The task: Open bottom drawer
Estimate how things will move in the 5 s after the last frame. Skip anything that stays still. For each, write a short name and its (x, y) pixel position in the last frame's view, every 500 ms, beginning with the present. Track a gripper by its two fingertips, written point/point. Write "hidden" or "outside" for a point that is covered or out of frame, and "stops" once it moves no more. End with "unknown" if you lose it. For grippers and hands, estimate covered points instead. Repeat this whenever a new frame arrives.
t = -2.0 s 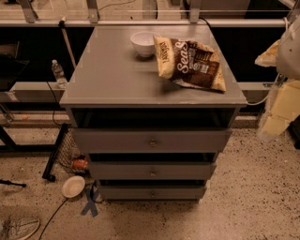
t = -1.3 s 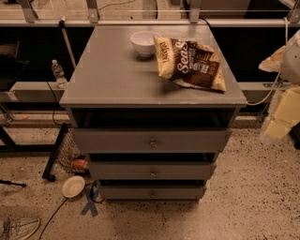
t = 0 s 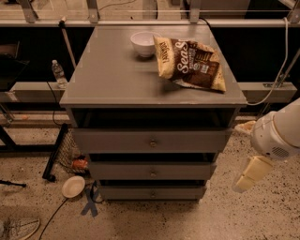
robot gripper with yellow fingers: (235, 128)/(237, 190) (233, 132)/(235, 192) (238, 147)/(234, 202) (230, 161)/(223, 213) (219, 175)/(211, 225) (213, 183)/(204, 229) (211, 187)/(201, 230) (206, 191)/(198, 230) (202, 191)/(195, 229) (199, 192)/(192, 228) (194, 192)/(189, 227)

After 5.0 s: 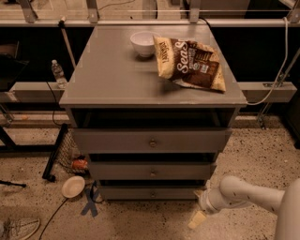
robot gripper with yellow fingers: (194, 192)/(189, 227) (192, 190)/(188, 225) (188, 186)/(185, 220) (187, 184)/(183, 219) (186, 184)/(183, 219) (185, 183)/(183, 218) (182, 182)/(183, 218) (181, 182)/(182, 216) (180, 180)/(180, 212) (179, 181)/(179, 209) (177, 181)/(176, 201)

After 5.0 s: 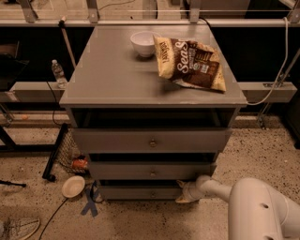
gray drawer with metal knob: (153, 190) (152, 191) (152, 192) (152, 192) (152, 193) (152, 193) (152, 194) (152, 197) (152, 199) stops
robot gripper with yellow fingers: (177, 181)/(176, 201) (177, 184)/(176, 198) (177, 185)/(176, 197) (177, 185)/(176, 198) (177, 187)/(175, 200) (177, 189)/(176, 201) (177, 189)/(176, 202) (177, 196)/(175, 209) (177, 201)/(176, 214) stops

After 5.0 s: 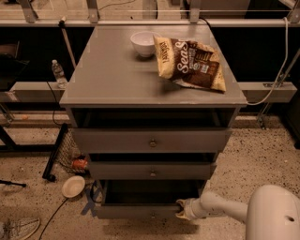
gray drawer with metal knob: (152, 200) (152, 200) (152, 200) (152, 200) (152, 201) (152, 203) (151, 204) (152, 206) (152, 207) stops
robot gripper with yellow fingers: (177, 201)/(176, 215) (177, 201)/(176, 215) (177, 201)/(176, 215) (177, 201)/(176, 215) (177, 204)/(176, 217) (177, 207)/(176, 221) (176, 209)/(175, 224) (177, 212)/(176, 227) (177, 214)/(176, 229) (177, 216)/(176, 232) (177, 217)/(176, 233)

